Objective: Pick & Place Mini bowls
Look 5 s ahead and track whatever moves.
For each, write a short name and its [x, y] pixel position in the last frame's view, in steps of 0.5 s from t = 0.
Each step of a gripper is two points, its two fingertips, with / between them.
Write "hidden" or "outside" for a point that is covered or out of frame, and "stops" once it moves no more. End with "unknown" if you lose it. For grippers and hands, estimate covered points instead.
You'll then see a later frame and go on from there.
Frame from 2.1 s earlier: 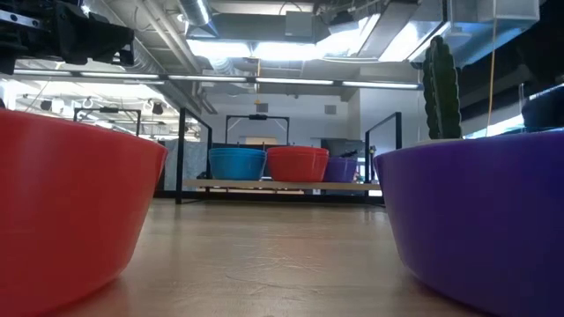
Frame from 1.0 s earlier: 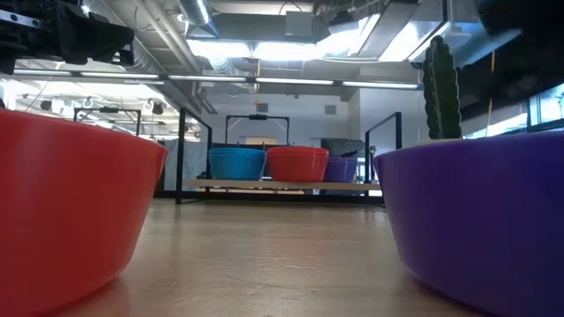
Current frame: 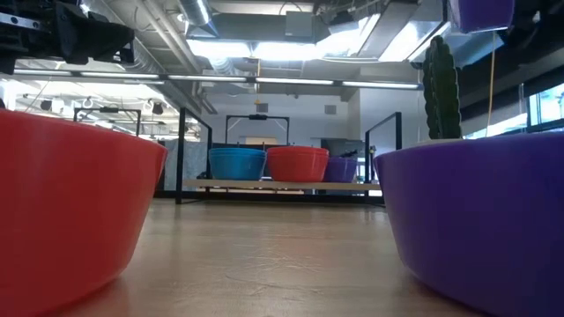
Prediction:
purple plastic bowl: [482, 5] [489, 13] [465, 4] hidden hidden [328, 122] [331, 142] [333, 157] [333, 162] [333, 166] [333, 166]
robot's right gripper: [459, 13]/[459, 13] [467, 28]/[467, 28] [454, 13]/[454, 14] outside [341, 3]/[341, 3] [336, 101]/[336, 101] [340, 136]/[340, 136] [339, 147]/[339, 147] [337, 147]/[342, 146] [306, 102]/[310, 101] outside

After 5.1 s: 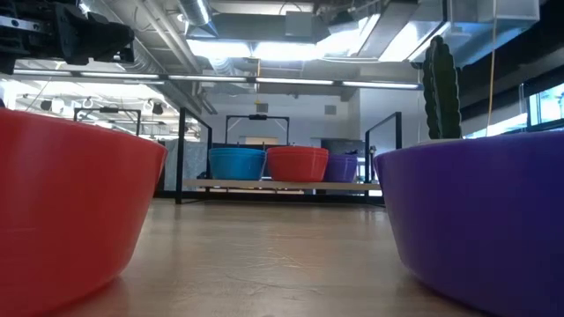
robot's left gripper: [130, 36]/[130, 36] [130, 36]/[130, 36] [131, 35]/[130, 35] [139, 35]/[139, 35] [140, 28]/[140, 27] [136, 18]/[135, 18] outside [133, 15]/[129, 12] outside outside outside
robot's right gripper: outside outside outside outside [447, 28]/[446, 28] [447, 29]/[446, 29] [441, 34]/[440, 34] [440, 37]/[440, 37] stops

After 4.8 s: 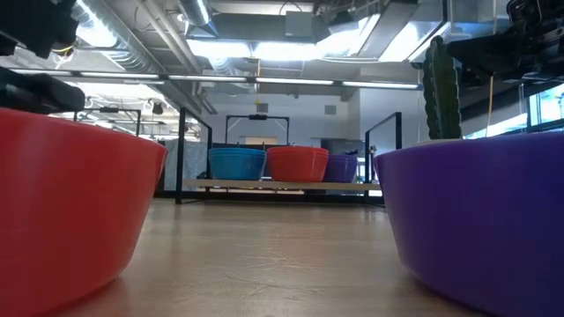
blue plastic bowl: hidden hidden hidden hidden [63, 28] [112, 41] [182, 15] [234, 68] [234, 137] [236, 150] [236, 158]
robot's left gripper: outside outside outside outside [107, 60]/[107, 60] [121, 84]/[120, 83] outside [233, 78]/[233, 78] [228, 137]/[228, 137] [232, 142]/[232, 141] [232, 142]/[233, 140]

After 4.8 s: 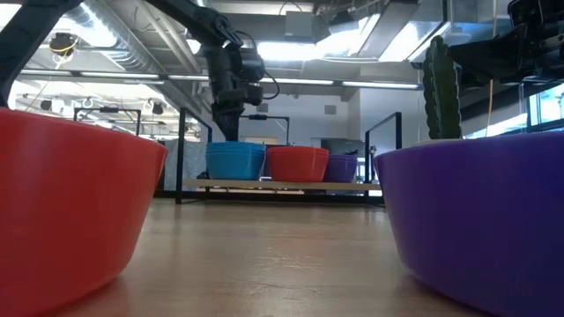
robot's left gripper: [232, 143]/[233, 141] [221, 103]/[220, 101] outside outside [139, 30]/[139, 30] [148, 81]/[148, 81] [147, 85]/[147, 85] stops
robot's right gripper: [441, 45]/[441, 45] [441, 45]/[441, 46] [441, 46]/[441, 47] [440, 47]/[440, 47] [440, 49]/[440, 49] [440, 49]/[440, 49] [440, 49]/[440, 49] outside outside [439, 10]/[393, 46] [440, 138]/[391, 153]

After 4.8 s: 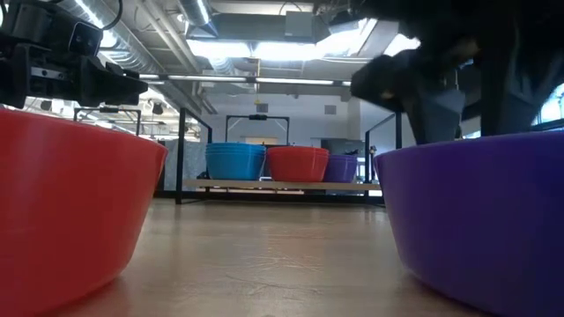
purple plastic bowl: [495, 222] [504, 219] [487, 165] [430, 35] [445, 28] [472, 24] [451, 15] [368, 57] [320, 98] [323, 138] [331, 150]
robot's right gripper: [441, 108]/[394, 128] [421, 184]/[382, 186] [373, 162]/[371, 162] outside [405, 32]/[405, 32] [430, 34]/[430, 34] outside [328, 24]/[328, 24] [328, 102]/[328, 102] [330, 130]/[330, 130] [338, 141]/[338, 141]

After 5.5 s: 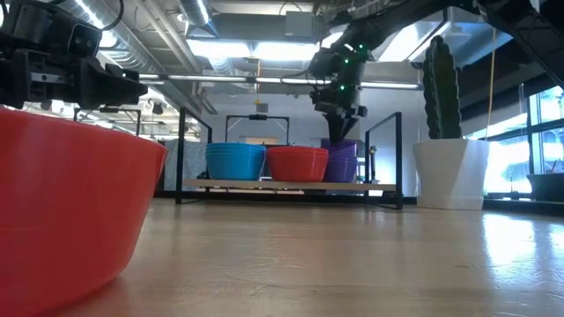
robot's left gripper: [144, 89]/[144, 88] [144, 89]/[144, 88] [144, 89]/[144, 88] [144, 89]/[144, 89] [144, 89]/[144, 89] [145, 89]/[144, 89] [144, 91]/[144, 90] [144, 90]/[144, 90] [161, 58]/[161, 58] [176, 48]/[176, 48] [90, 116]/[50, 95]
robot's right gripper: [332, 138]/[338, 137] [346, 126]/[349, 124] [345, 135]/[345, 134] [333, 126]/[333, 126] outside outside outside [443, 31]/[443, 31] [443, 34]/[442, 34] [444, 35]/[443, 35] [450, 36]/[449, 36]

